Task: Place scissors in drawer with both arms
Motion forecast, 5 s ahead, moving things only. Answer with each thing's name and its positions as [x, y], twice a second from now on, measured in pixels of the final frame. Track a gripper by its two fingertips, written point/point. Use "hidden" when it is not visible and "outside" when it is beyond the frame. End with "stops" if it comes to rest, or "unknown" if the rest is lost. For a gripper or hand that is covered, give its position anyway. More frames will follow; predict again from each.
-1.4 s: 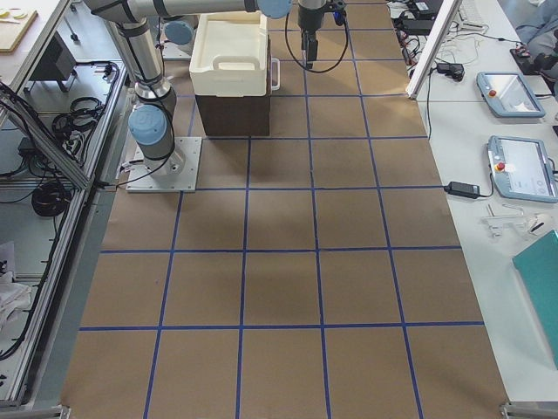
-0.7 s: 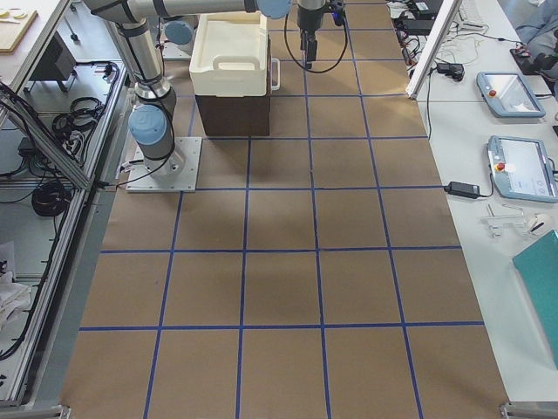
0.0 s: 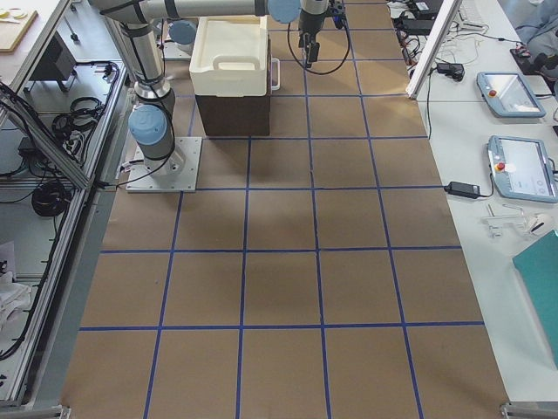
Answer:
robot's left gripper: outside outside outside outside [319, 1]/[303, 3] [321, 8]/[305, 10] [322, 13]/[306, 14] [323, 16]/[308, 17] [324, 17]/[309, 18] [324, 19]/[311, 19] [322, 19]/[314, 19]
robot's right gripper: [302, 48]/[307, 67] [291, 48]/[303, 64] [285, 52]/[302, 66] [282, 56]/[302, 67] [286, 62]/[307, 70] [284, 65]/[305, 71] [279, 68]/[300, 73] [277, 71]/[297, 76] [275, 73]/[295, 78] stops

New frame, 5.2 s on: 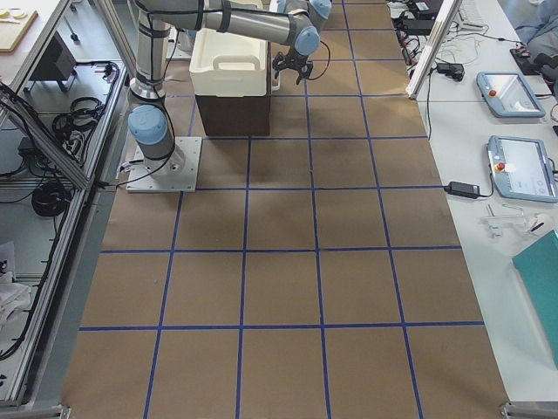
wooden drawer with white handle: [249, 79] [252, 79] [254, 79] [260, 79] [265, 79] [269, 79] [274, 79] [278, 79] [282, 79] [286, 79] [289, 79]
robot's left gripper: [321, 18]/[315, 18] [323, 14]/[317, 15] [325, 7]/[318, 7] outside stops
robot's right gripper: [276, 78]/[295, 84] [278, 78]/[298, 83] [280, 78]/[301, 82] [285, 80]/[305, 84] [292, 79]/[312, 83] [297, 80]/[317, 83] [300, 78]/[320, 82] [305, 80]/[325, 83] [310, 81]/[330, 84] [313, 80]/[334, 82] [316, 79]/[337, 81]

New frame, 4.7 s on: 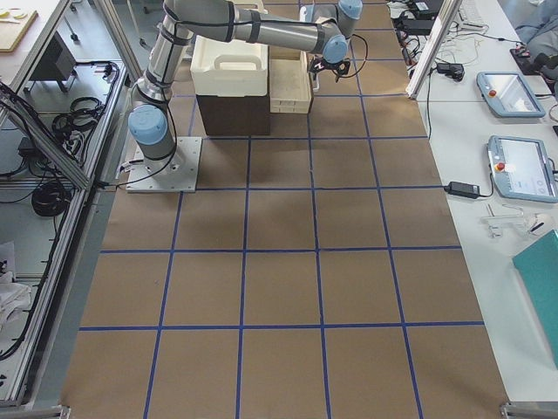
orange-handled scissors: hidden hidden hidden hidden hidden hidden hidden hidden [302, 37] [297, 46] [292, 54]
robot's left gripper: outside outside outside outside outside [320, 2]/[313, 2] [321, 14]/[313, 13] [315, 25]/[307, 25] [307, 40]/[298, 39] [299, 51]/[290, 50] [296, 58]/[288, 57]
robot's right gripper: [314, 80]/[335, 82] [317, 79]/[337, 81] [319, 80]/[339, 81] [320, 80]/[341, 81] [322, 77]/[343, 78] [321, 66]/[344, 69] [319, 67]/[343, 74] [316, 61]/[337, 74] [318, 58]/[333, 74] [317, 57]/[327, 74] [315, 55]/[321, 74]

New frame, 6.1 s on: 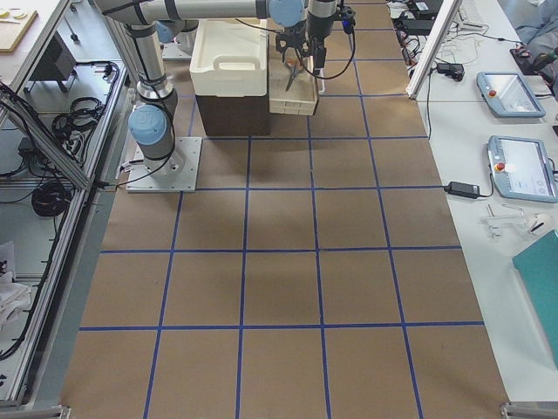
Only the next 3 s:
robot's left gripper: [298, 66]/[285, 63] [304, 54]/[285, 54] [310, 31]/[293, 38] [315, 3]/[309, 14] outside outside outside
robot's right gripper: [312, 56]/[315, 74] [311, 59]/[315, 75] [307, 58]/[311, 74] [299, 53]/[302, 71] [288, 37]/[291, 54] stops

